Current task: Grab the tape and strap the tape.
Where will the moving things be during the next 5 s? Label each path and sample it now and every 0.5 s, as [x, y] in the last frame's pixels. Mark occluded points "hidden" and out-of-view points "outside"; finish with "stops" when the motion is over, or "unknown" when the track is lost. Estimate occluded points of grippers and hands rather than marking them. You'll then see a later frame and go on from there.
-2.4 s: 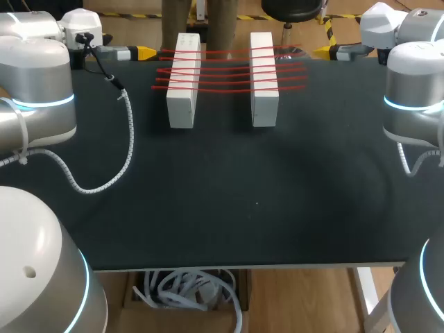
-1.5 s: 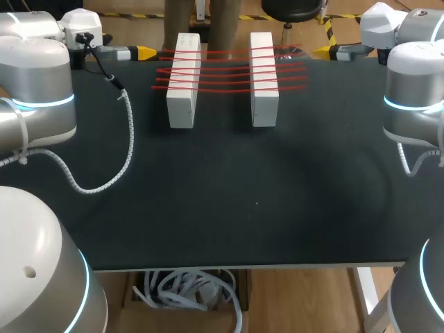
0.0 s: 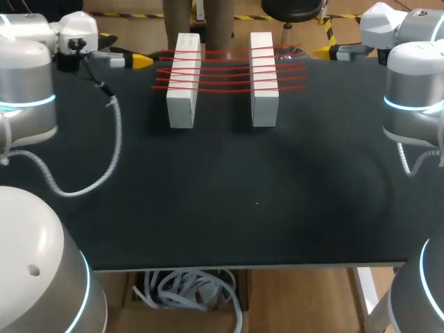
robot's left gripper: [133, 49] [122, 55] [125, 54] [130, 65] [135, 75] [137, 80] [142, 82] [145, 85] [148, 86] [152, 87] [152, 88]

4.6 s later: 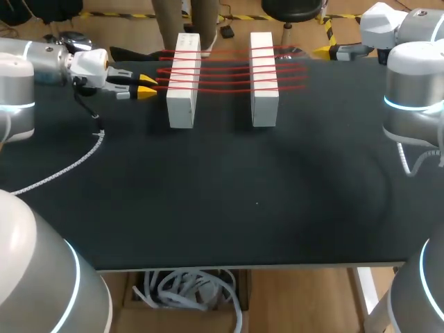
red wire: [229, 91] [229, 91] [229, 91] [227, 91] [222, 86] [226, 64] [225, 58] [224, 46] [222, 47] [224, 41] [228, 22]
robot's left gripper: [152, 87] [152, 88] [153, 87] [151, 80] [147, 69] [147, 61] [140, 43] [136, 32] [136, 33] [135, 27] [142, 18]

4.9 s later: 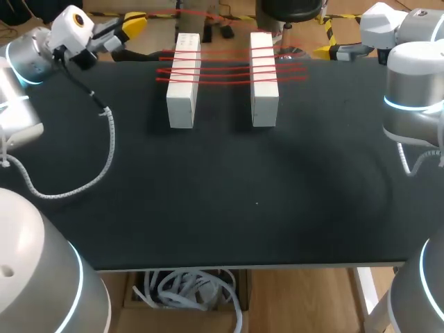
robot's right gripper: [336, 37] [337, 37] [337, 36] [338, 62] [312, 85] [294, 97] [291, 99] [280, 111] [268, 105] [266, 102] [274, 83]

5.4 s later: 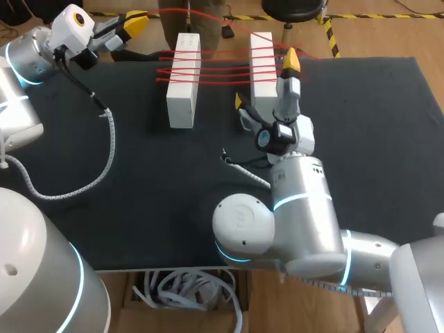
robot's right gripper: [264, 75] [271, 70] [282, 53] [298, 48] [302, 53] [298, 54] [298, 51] [299, 49] [301, 51] [297, 50] [295, 51]

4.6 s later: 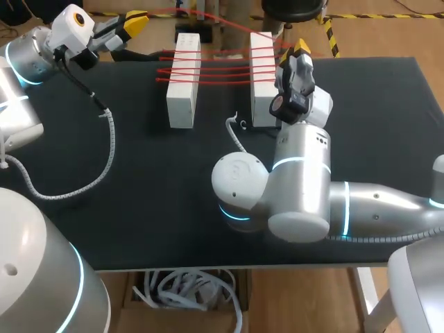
red wire: [232, 24] [232, 22] [232, 22] [232, 24] [230, 29] [237, 19] [240, 15] [243, 13] [248, 10] [251, 7] [252, 7]
robot's left gripper: [143, 18] [143, 18] [143, 18] [140, 16] [138, 11] [150, 14] [152, 10] [153, 13] [168, 6] [175, 8] [176, 9]

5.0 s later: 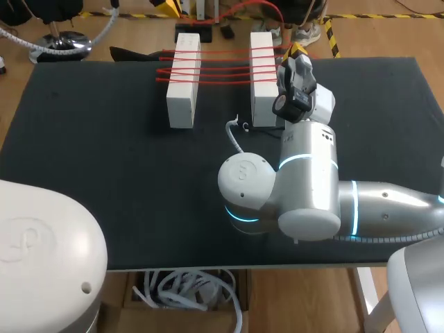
red wire: [252, 7] [252, 7] [254, 8] [254, 30] [242, 49] [245, 48] [245, 47] [246, 46] [243, 41] [242, 38] [239, 40]
robot's right gripper: [295, 50] [295, 50] [308, 37] [314, 34] [303, 12] [305, 7] [301, 10] [307, 6] outside outside outside

